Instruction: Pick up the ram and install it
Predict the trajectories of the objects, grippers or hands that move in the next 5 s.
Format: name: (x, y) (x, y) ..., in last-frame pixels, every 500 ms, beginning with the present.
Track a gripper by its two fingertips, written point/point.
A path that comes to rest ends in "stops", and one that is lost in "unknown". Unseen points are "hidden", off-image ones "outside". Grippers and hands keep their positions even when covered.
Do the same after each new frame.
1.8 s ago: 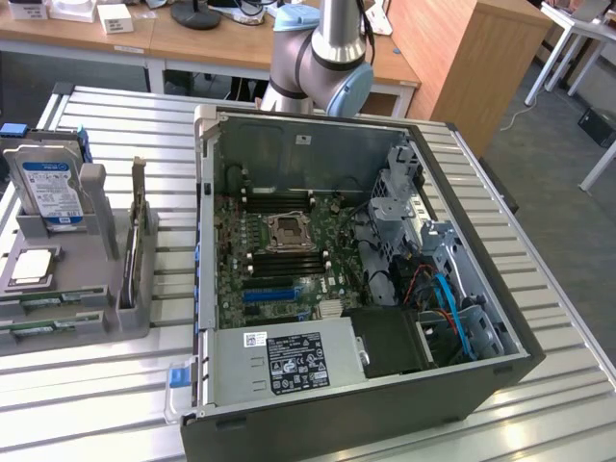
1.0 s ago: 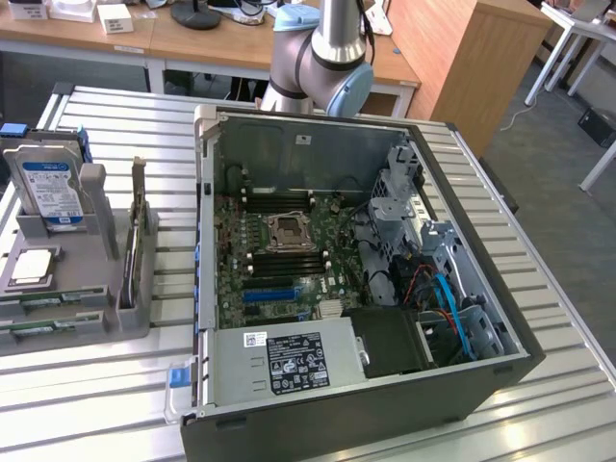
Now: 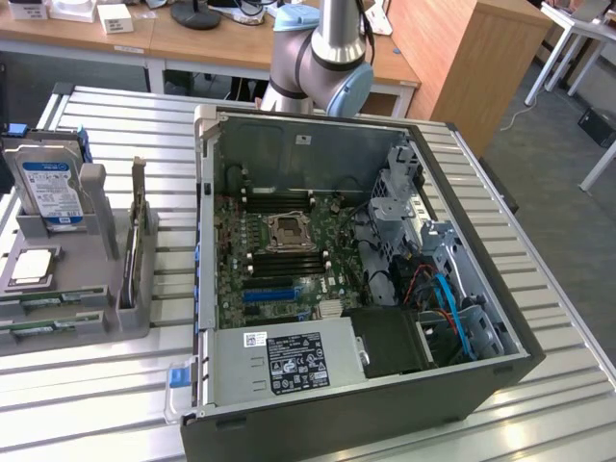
black robot gripper: (14, 178)/(6, 193) (15, 179)/(7, 195) (16, 182)/(8, 197) (18, 185)/(9, 200) (19, 189)/(11, 204) (21, 193)/(12, 207) (22, 195)/(13, 210) stops

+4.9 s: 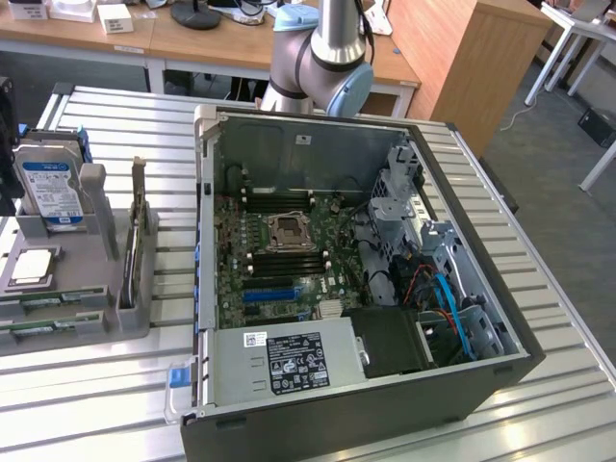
black robot gripper: (23, 195)/(13, 215) (23, 197)/(14, 216) (25, 200)/(16, 219) (26, 203)/(17, 222) (25, 205)/(17, 224) (24, 207)/(15, 226) (24, 208)/(15, 227) (24, 209)/(14, 229) (23, 212)/(14, 232) stops

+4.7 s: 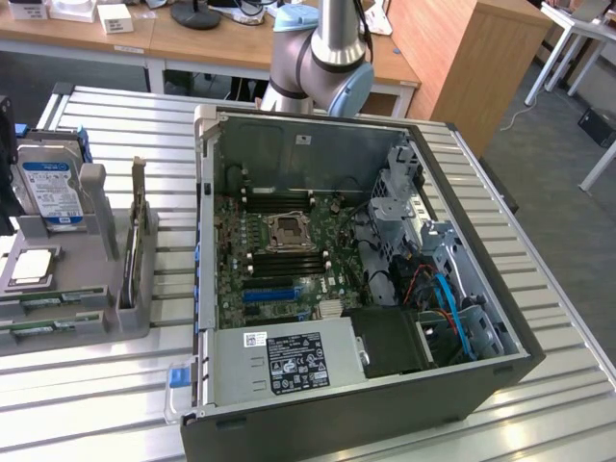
black robot gripper: (22, 214)/(13, 234) (22, 214)/(13, 234) (22, 215)/(12, 235) (21, 216)/(11, 236) (20, 216)/(11, 237) (19, 220)/(9, 240) (18, 224)/(8, 245) (16, 228)/(6, 249) (15, 232)/(5, 253) (15, 234)/(5, 256) (16, 238)/(7, 259)

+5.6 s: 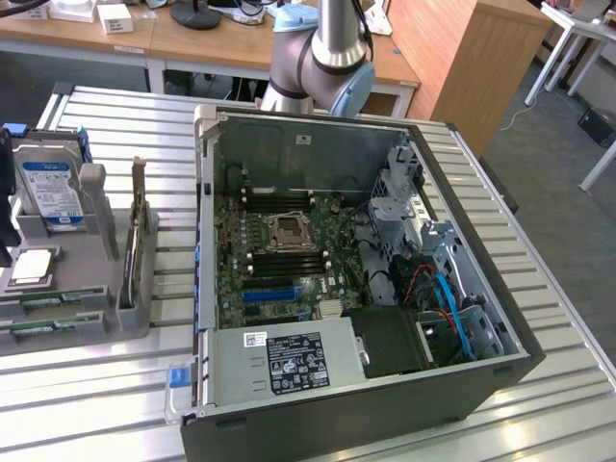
black robot gripper: (19, 244)/(10, 266) (19, 247)/(10, 269) (20, 250)/(10, 271) (20, 252)/(10, 274) (20, 255)/(11, 277) (23, 260)/(13, 282) (25, 265)/(16, 287) (28, 270)/(19, 292) (29, 274)/(21, 296) (30, 278)/(22, 300) (31, 281)/(23, 303)

